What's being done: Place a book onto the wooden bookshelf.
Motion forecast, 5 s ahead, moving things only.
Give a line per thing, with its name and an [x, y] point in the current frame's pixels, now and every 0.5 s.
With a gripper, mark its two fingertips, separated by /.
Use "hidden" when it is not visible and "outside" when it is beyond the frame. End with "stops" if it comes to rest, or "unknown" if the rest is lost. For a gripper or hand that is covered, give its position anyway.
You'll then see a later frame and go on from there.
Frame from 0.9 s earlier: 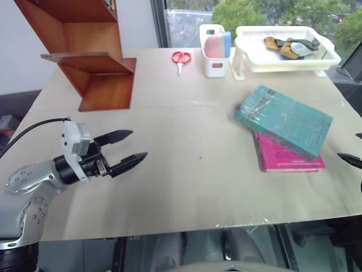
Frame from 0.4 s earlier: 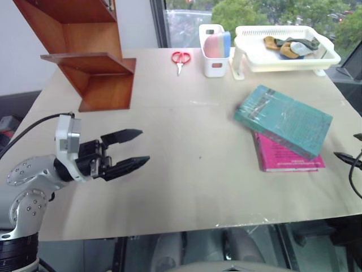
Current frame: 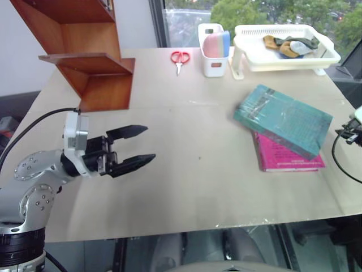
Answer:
teal book: [283, 121] [275, 119] [255, 117] [232, 116] [228, 116] [228, 116] [228, 116] [227, 116] [224, 114] [222, 113] [192, 78]
pink book: [284, 138] [279, 137] [268, 135] [244, 135] [234, 136] [230, 137] stops
left gripper: [148, 128]/[156, 155] [151, 129]/[159, 157] [149, 130]/[158, 158] [148, 130]/[158, 158] [149, 131]/[159, 158] [155, 132]/[165, 153] [180, 129]/[180, 139] [199, 123]/[195, 128] [201, 117]/[198, 124] [203, 112]/[200, 119] [179, 78]/[177, 86]
right gripper: [336, 130]/[334, 131] [305, 122]/[303, 125] [282, 123]/[281, 125] [262, 128]/[261, 129] [263, 135]/[262, 136] [275, 140]/[269, 149] [259, 133]/[246, 155] [252, 129]/[236, 157] [253, 129]/[237, 157] [255, 130]/[238, 157] [249, 123]/[232, 150]

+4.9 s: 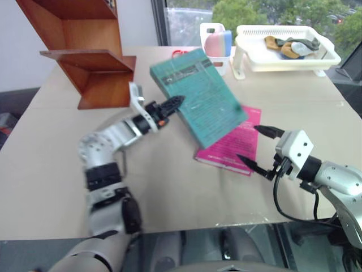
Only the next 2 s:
teal book: [199, 97] [164, 1] [82, 27] [84, 36] [85, 39]
left gripper: [185, 97]/[184, 105] [156, 1]/[150, 8] [96, 17]/[96, 36] [88, 22]/[88, 43] [61, 11]/[61, 37]
right gripper: [253, 126]/[236, 154] [231, 109]/[215, 137] [231, 59]/[211, 95] [238, 57]/[217, 93] [243, 61]/[221, 95]

